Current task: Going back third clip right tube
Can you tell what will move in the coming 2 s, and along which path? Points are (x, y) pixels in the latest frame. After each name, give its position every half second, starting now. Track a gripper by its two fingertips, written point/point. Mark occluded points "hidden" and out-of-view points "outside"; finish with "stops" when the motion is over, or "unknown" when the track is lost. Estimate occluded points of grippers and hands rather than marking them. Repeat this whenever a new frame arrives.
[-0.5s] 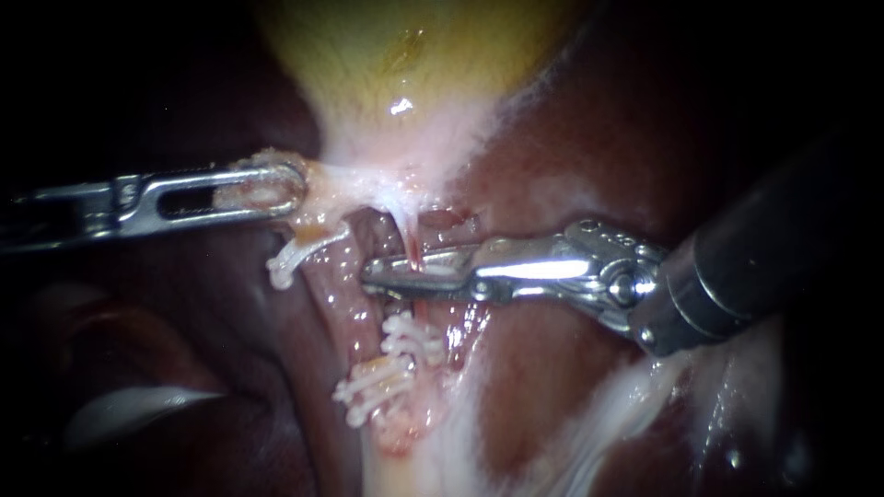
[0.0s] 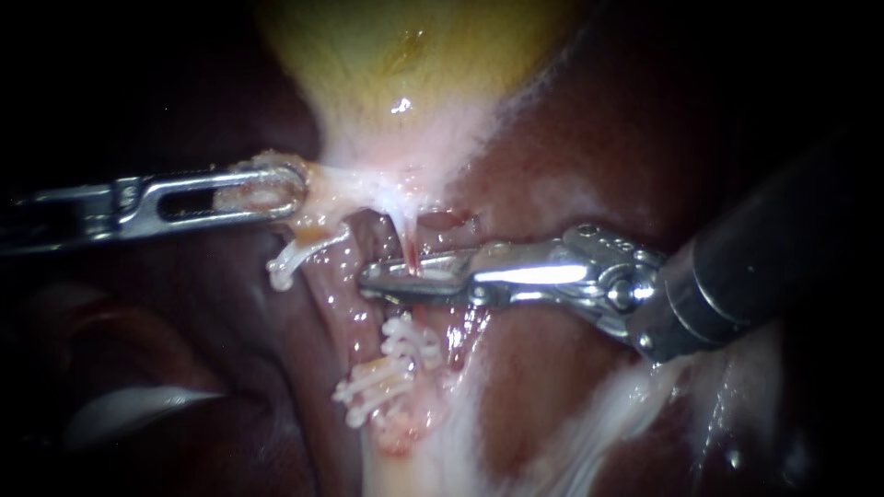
right gripper: (365, 271)/(362, 290) (386, 259)/(376, 315) (423, 243)/(414, 308) (515, 211)/(514, 295) (537, 224)/(539, 312)

